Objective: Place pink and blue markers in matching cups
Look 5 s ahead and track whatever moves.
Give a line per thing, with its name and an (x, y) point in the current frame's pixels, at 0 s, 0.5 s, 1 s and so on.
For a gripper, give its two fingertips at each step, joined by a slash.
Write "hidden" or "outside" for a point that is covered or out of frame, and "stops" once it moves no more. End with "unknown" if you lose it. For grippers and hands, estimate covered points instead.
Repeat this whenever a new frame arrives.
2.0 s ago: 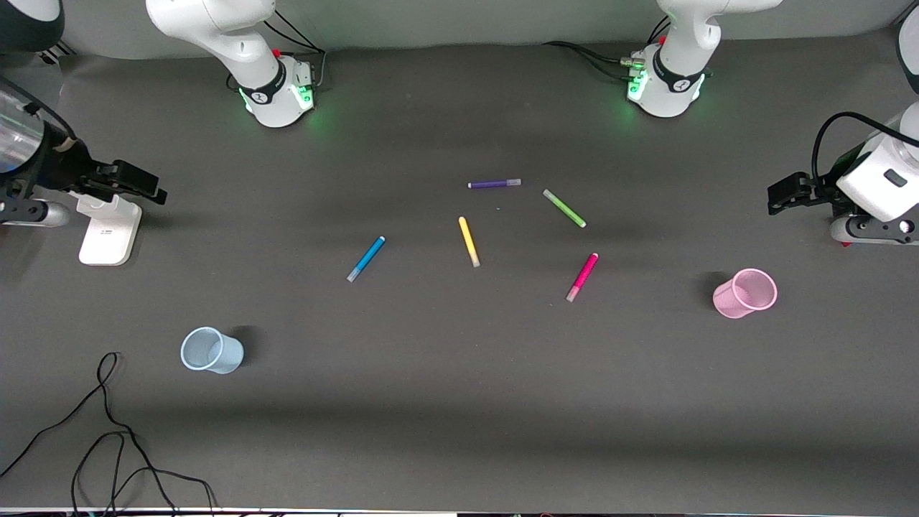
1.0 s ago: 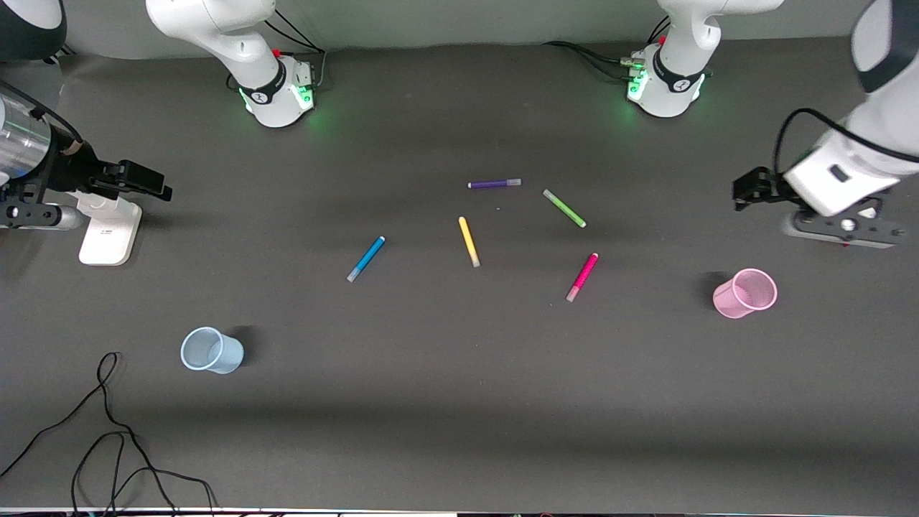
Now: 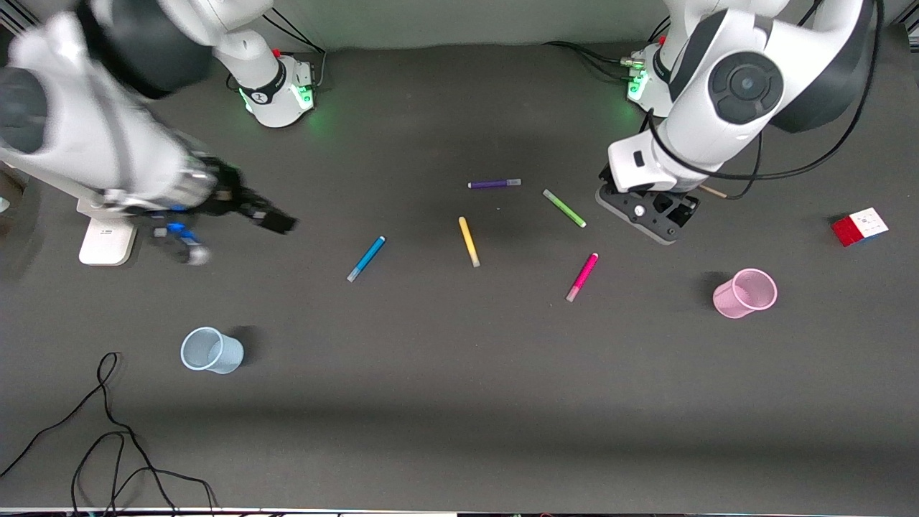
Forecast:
blue marker: (366, 258) (366, 258) (366, 258) (366, 258) (366, 258) (366, 258) (366, 259) (347, 271) (302, 280) (247, 279) (220, 285)
pink marker: (582, 277) (582, 277) (582, 277) (582, 277) (582, 278) (582, 278) (605, 289) (686, 283) (756, 266) (786, 255) (788, 248)
robot's left gripper: (611, 193)/(654, 221) (597, 215)/(634, 240) (582, 227)/(616, 250) (574, 241)/(604, 263) (574, 246)/(602, 266) (587, 262)/(593, 266) (600, 272)/(607, 276) (672, 259)/(681, 262) (784, 244)/(794, 244) (797, 229)/(807, 229) (784, 222)/(793, 222)
robot's right gripper: (257, 198)/(295, 224) (320, 202)/(354, 234) (337, 234)/(365, 266) (352, 248)/(376, 277) (367, 236)/(388, 262) (368, 239)/(385, 260) (375, 247)/(383, 256) (370, 257)/(374, 262) (314, 264)/(317, 271) (240, 255)/(245, 261) (231, 266)/(238, 270)

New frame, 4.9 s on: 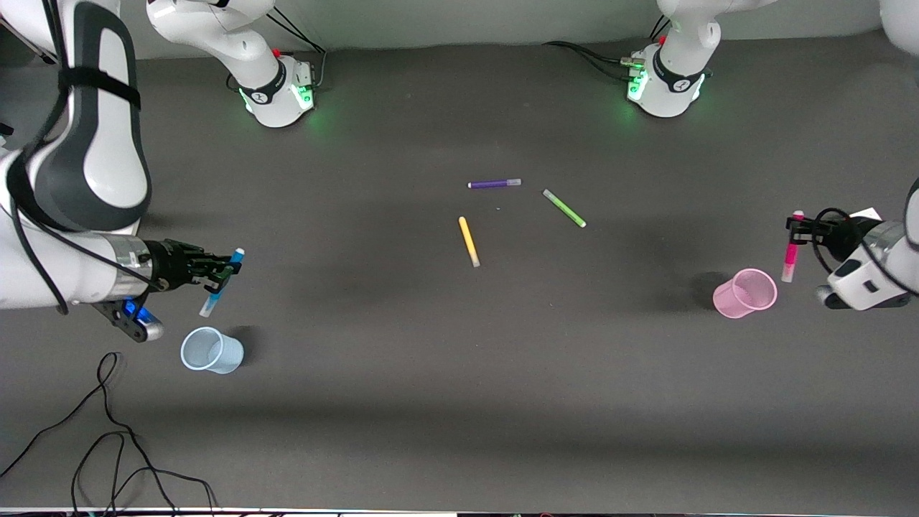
blue marker: (221, 283) (217, 294) (210, 312) (203, 329) (214, 335) (214, 348) stops
pink marker: (793, 247) (769, 251) (759, 258) (757, 265) (755, 273) (747, 286) stops
robot's left gripper: (789, 223)/(799, 222) (770, 226)/(779, 226) (760, 232)/(768, 231) (759, 239)/(767, 239) (757, 249)/(765, 249) (752, 258)/(771, 258) (753, 262)/(797, 262) (782, 251)/(830, 249) (829, 232)/(886, 230) (819, 228)/(880, 228) (782, 214)/(843, 215)
robot's right gripper: (231, 263)/(238, 267) (223, 275)/(229, 279) (215, 291)/(221, 294) (209, 309)/(213, 314) (223, 315)/(226, 320) (217, 312)/(226, 326) (193, 308)/(212, 334) (151, 276)/(182, 295) (101, 236)/(138, 247) (83, 222)/(128, 226) (106, 187)/(156, 183)

